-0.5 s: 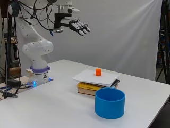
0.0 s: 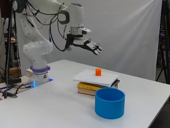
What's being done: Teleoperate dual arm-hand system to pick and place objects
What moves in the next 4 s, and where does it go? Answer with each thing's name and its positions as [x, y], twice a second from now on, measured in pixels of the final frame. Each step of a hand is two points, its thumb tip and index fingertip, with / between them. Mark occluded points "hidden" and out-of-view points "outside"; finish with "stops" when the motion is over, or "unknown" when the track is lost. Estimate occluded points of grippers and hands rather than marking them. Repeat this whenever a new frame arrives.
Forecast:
small orange cube: [98, 72] [100, 66] [102, 60] [105, 49] [112, 65] [109, 87] [116, 106] stops
blue cylindrical container: [110, 103] [110, 103] [110, 103] [110, 103] [110, 103] [110, 103] [113, 106] stops
five-fingered robot hand: [93, 49]/[101, 50] [97, 51]/[103, 52] [100, 53]/[105, 53] [103, 47]/[108, 47] [110, 64]/[116, 63] [109, 86]/[113, 88] [127, 78]/[139, 79] [121, 45]/[130, 45] [91, 46]/[98, 48]

